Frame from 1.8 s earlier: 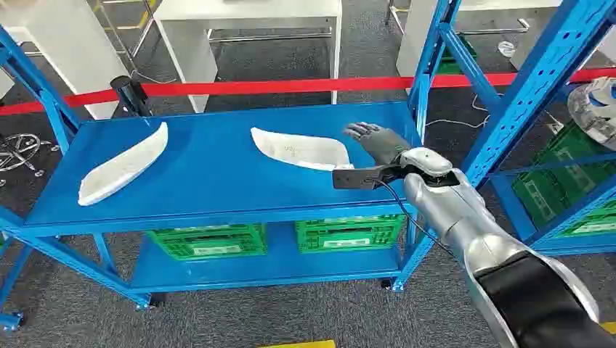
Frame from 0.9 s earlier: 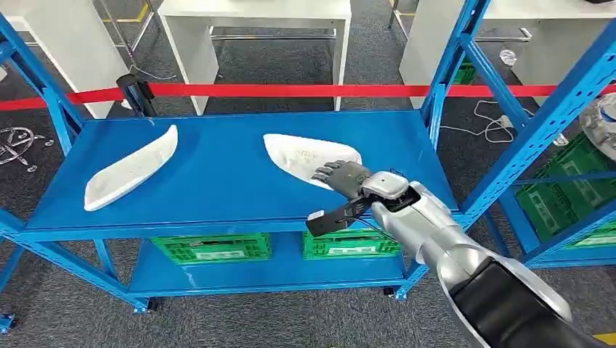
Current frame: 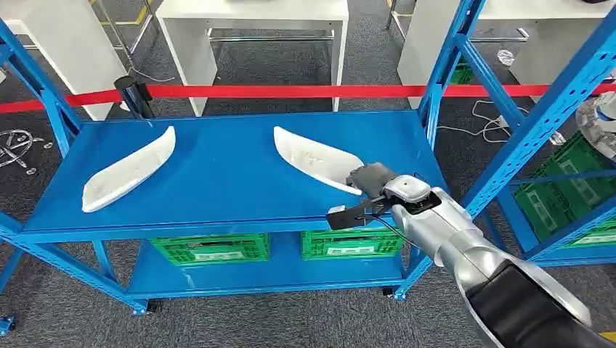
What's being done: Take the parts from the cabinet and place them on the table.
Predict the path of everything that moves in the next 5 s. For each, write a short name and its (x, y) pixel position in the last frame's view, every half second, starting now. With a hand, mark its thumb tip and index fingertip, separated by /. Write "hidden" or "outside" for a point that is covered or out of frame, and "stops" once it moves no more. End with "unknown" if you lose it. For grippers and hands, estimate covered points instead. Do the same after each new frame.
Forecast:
white curved plastic shell: (319, 160) (356, 152) (353, 125) (350, 98) (346, 71) (340, 48) (337, 46) (339, 42) (342, 38) (294, 38) (245, 37)
right robot hand: (353, 189)/(346, 181) (355, 185)/(348, 177) (349, 157)/(342, 147) (343, 129)/(336, 118) (337, 102)/(330, 88) (329, 86)/(323, 71) (326, 86)/(320, 70) (328, 84)/(323, 68) (329, 82)/(325, 65) (289, 87)/(282, 74) (249, 91)/(239, 82)

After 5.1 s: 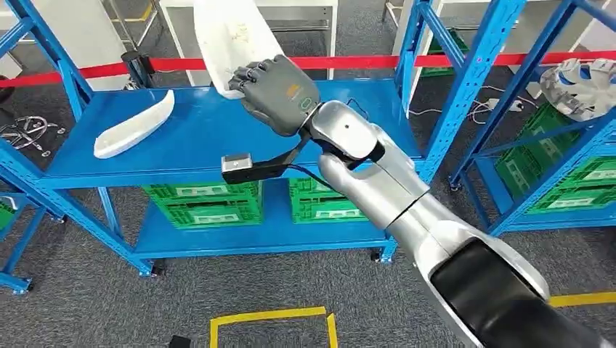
white curved plastic shell: (236, 37) (243, 27) (275, 14) (306, 6) (328, 3) (334, 3) (334, 3) (340, 5) (334, 2) (330, 0) (328, 0)
right robot hand: (241, 92)/(230, 84) (245, 83)/(236, 73) (272, 60)/(263, 47) (298, 44)/(292, 29) (316, 37)/(312, 21) (321, 37)/(318, 20) (322, 36)/(318, 20) (327, 41)/(322, 27) (321, 31)/(316, 16) (316, 23)/(312, 8) (314, 21)/(310, 6)

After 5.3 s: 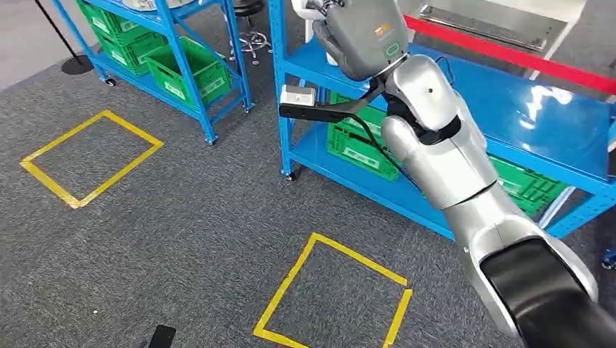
white curved plastic shell: (326, 0) (329, 0) (337, 0) (372, 1) (407, 2) (426, 1) hidden (433, 0) (450, 8) (477, 17) (521, 19)
right robot hand: (314, 19)/(308, 5) (316, 27)/(311, 12) (324, 25)/(317, 12) (359, 30)/(352, 18) (391, 35)/(385, 25) (408, 26)/(403, 17) (412, 13)/(408, 6) (409, 28)/(407, 18) (423, 48)/(421, 38) (449, 63)/(447, 54) (491, 70)/(489, 59)

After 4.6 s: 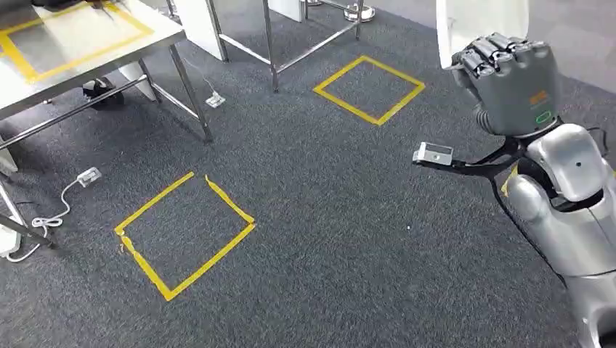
white curved plastic shell: (483, 19) (530, 19) (520, 8) (472, 0) (478, 2) (477, 3) (473, 2) (475, 1) (459, 0) stops
right robot hand: (455, 67)/(453, 58) (500, 70)/(498, 60) (485, 52)/(484, 38) (446, 26)/(444, 15) (449, 36)/(446, 25) (448, 42)/(445, 32) (444, 38)/(441, 30) (447, 35)/(444, 25) (432, 31)/(428, 21) stops

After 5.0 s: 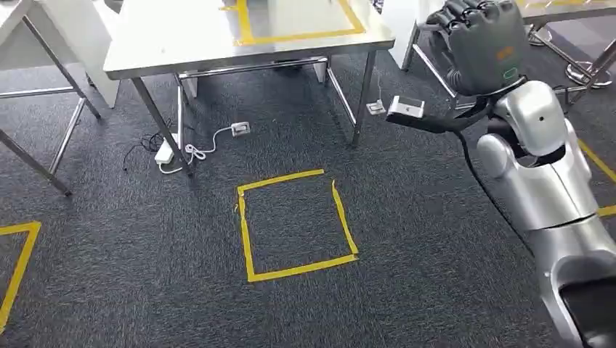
white curved plastic shell: (458, 0) (510, 8) (544, 13) (512, 6) (486, 1) (487, 5) (488, 10) (497, 6) (507, 2) (506, 6) (475, 18)
right robot hand: (431, 28)/(427, 19) (477, 50)/(474, 40) (508, 64)/(506, 52) (479, 42)/(475, 30) (456, 27)/(451, 15) (457, 41)/(452, 30) (459, 56)/(454, 45) (475, 45)/(470, 33) (485, 36)/(480, 23) (474, 54)/(470, 43) (453, 72)/(447, 62)

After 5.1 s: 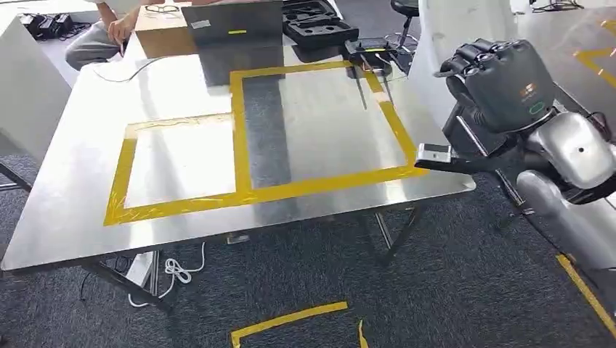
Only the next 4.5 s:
white curved plastic shell: (468, 21) (437, 29) (427, 19) (403, 27) (360, 44) (347, 87) (342, 136) (338, 164) (334, 161) (330, 158)
right robot hand: (448, 76)/(442, 66) (423, 88)/(417, 80) (413, 76)/(407, 67) (392, 82)/(385, 72) (355, 98)/(349, 89) (341, 130)/(336, 118) (334, 166)/(329, 149) (330, 178)/(329, 149) (331, 156)/(337, 103) (332, 134)/(346, 58)

